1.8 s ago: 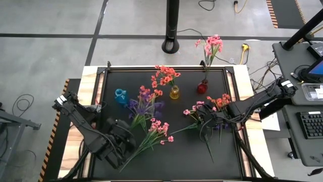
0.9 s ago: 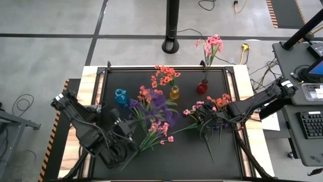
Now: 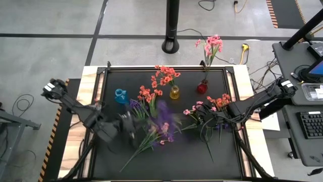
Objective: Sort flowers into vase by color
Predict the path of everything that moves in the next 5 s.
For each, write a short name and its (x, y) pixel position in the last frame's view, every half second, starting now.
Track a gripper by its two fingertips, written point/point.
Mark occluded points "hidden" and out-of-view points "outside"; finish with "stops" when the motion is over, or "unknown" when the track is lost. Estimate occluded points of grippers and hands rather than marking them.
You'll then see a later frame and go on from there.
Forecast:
purple flower bunch: (159, 123) (123, 73) (117, 66) (118, 65) (118, 65) (120, 70) (122, 76) stops
left gripper: (144, 121)/(145, 124) (119, 87)/(120, 89) (115, 79)/(117, 81) (115, 79)/(117, 80) (116, 79)/(118, 80) (117, 80)/(119, 82) (116, 82)/(121, 86) (108, 80)/(120, 93) (107, 86)/(120, 101) (110, 98)/(123, 112) (115, 107)/(130, 116)
right gripper: (195, 116)/(197, 126) (195, 116)/(197, 126) (195, 116)/(197, 126) (195, 116)/(197, 126) (195, 116)/(197, 126) (195, 116)/(197, 126) (195, 116)/(197, 126) (196, 116)/(197, 126) (200, 117)/(196, 127) (207, 121)/(196, 127) (210, 126)/(198, 129)

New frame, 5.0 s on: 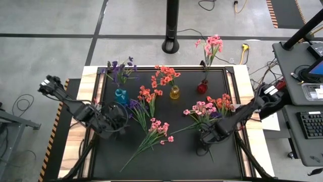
pink flower bunch: (202, 122) (202, 121) (201, 120) (192, 114) (183, 107) (174, 100) (215, 74) (225, 56) (220, 54) (218, 53) (212, 54)
left gripper: (115, 107)/(130, 116) (120, 113)/(135, 121) (124, 117)/(139, 125) (124, 117)/(139, 125) (124, 116)/(139, 125) (124, 116)/(139, 124) (130, 116)/(145, 124) (130, 113)/(147, 119) (129, 113)/(145, 118) stops
right gripper: (210, 126)/(198, 129) (208, 128)/(201, 129) (205, 128)/(202, 129) (200, 125)/(198, 126) (195, 121)/(193, 123) (190, 118)/(188, 119) (206, 92)/(204, 93) (212, 72)/(210, 73) (212, 69)/(210, 70) (211, 68)/(209, 69) (209, 68)/(207, 69)

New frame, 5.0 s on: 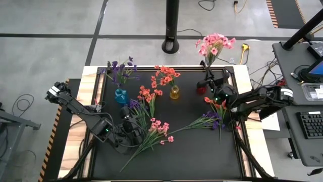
pink flower bunch: (212, 54) (207, 59) stops
purple flower bunch: (139, 117) (139, 117) (139, 117) (139, 117) (139, 117) (139, 117) (139, 116) (142, 115) (146, 112) (152, 111) (160, 116)
orange flower bunch: (150, 103) (150, 103) (150, 103) (150, 103) (150, 103) (151, 103) (151, 103) (154, 105) (159, 109) (164, 113) (172, 119)
pink flower bunch: (150, 140) (150, 140) (150, 140) (150, 140) (150, 140) (150, 140) (150, 140) (148, 141) (143, 143) (139, 143) (138, 143)
left gripper: (127, 113)/(143, 117) (128, 114)/(144, 118) (132, 119)/(146, 123) (135, 124)/(147, 127) (136, 127)/(148, 129) (138, 129)/(148, 130) (141, 129)/(147, 130) (143, 128)/(146, 129) (144, 127)/(146, 128) (145, 125)/(147, 126) (147, 128)/(149, 129)
right gripper: (209, 68)/(207, 69) (209, 72)/(206, 73) (209, 81)/(203, 86) (206, 92)/(200, 100) (201, 102)/(197, 113) (198, 109)/(195, 121) (198, 111)/(195, 122) stops

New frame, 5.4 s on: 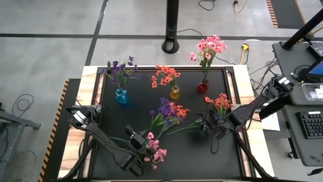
purple flower bunch: (160, 117) (161, 117) (161, 106) (158, 94) (164, 108) (161, 111) (137, 88) (127, 75) (123, 74) stops
pink flower bunch: (143, 148) (151, 156) (156, 152) (157, 150) stops
left gripper: (149, 128)/(151, 130) (151, 129)/(153, 130) (150, 120)/(152, 121) (145, 109)/(147, 111) (144, 114)/(145, 116) (144, 112)/(144, 115) (129, 97)/(130, 99) (123, 85)/(124, 87) (119, 82)/(121, 83) stops
right gripper: (196, 114)/(193, 125) (193, 119)/(192, 129) (191, 121)/(190, 131) (190, 122)/(189, 132) (189, 119)/(187, 129) (188, 111)/(184, 123) (187, 104)/(182, 117) (186, 102)/(181, 115) stops

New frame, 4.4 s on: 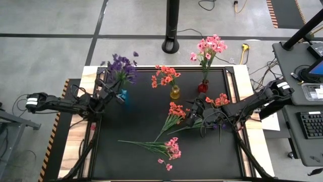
purple flower bunch: (123, 72) (124, 72) (125, 72) (123, 78) stops
left gripper: (119, 81)/(121, 82) (120, 80)/(122, 82) (120, 79)/(122, 81) (118, 82)/(124, 86) (122, 92)/(128, 98) (127, 101)/(132, 109) (138, 113)/(143, 124) (157, 119)/(159, 132) (162, 125)/(165, 133) (163, 127)/(165, 131) (162, 127)/(164, 129)
right gripper: (186, 102)/(181, 115) (186, 102)/(181, 115) (186, 102)/(181, 115) (186, 102)/(181, 115) (185, 106)/(181, 118) (184, 110)/(182, 121) (190, 115)/(188, 124) (194, 116)/(193, 126) stops

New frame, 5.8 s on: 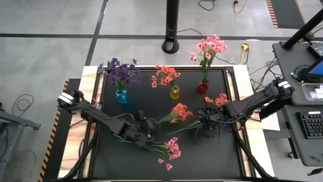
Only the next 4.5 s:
orange flower bunch: (173, 117) (174, 117) (175, 116) (175, 117) (175, 118) (175, 119) (178, 116) (186, 95) (187, 79) (186, 77)
left gripper: (157, 122)/(158, 124) (159, 123)/(160, 125) (161, 124)/(161, 126) (162, 124)/(162, 126) (162, 124)/(163, 126) (162, 123)/(163, 127) (161, 121)/(164, 127) (158, 115)/(164, 124) stops
right gripper: (193, 117)/(192, 127) (185, 118)/(184, 129) (178, 120)/(177, 131) (172, 122)/(171, 133) (168, 123)/(167, 133) (168, 124)/(167, 130) (170, 121)/(170, 123) (180, 101)/(180, 103) (180, 84)/(179, 86) (179, 81)/(179, 83)

